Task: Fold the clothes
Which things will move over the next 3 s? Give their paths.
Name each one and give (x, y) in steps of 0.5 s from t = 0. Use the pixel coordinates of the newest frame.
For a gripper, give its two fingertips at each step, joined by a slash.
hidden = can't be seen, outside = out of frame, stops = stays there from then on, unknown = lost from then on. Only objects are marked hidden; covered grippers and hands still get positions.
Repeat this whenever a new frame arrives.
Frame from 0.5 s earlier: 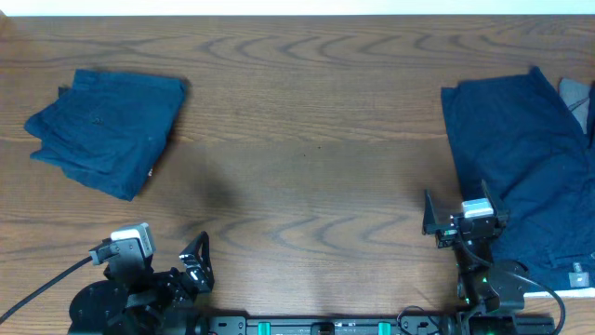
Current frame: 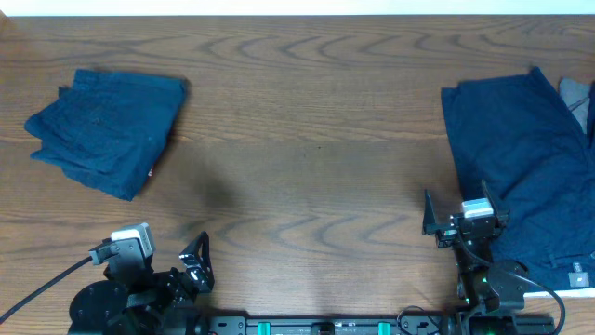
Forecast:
robot's left gripper: (156, 240)/(206, 235) (145, 247)/(196, 237) (156, 211)/(201, 201) (148, 200)/(192, 186) stops

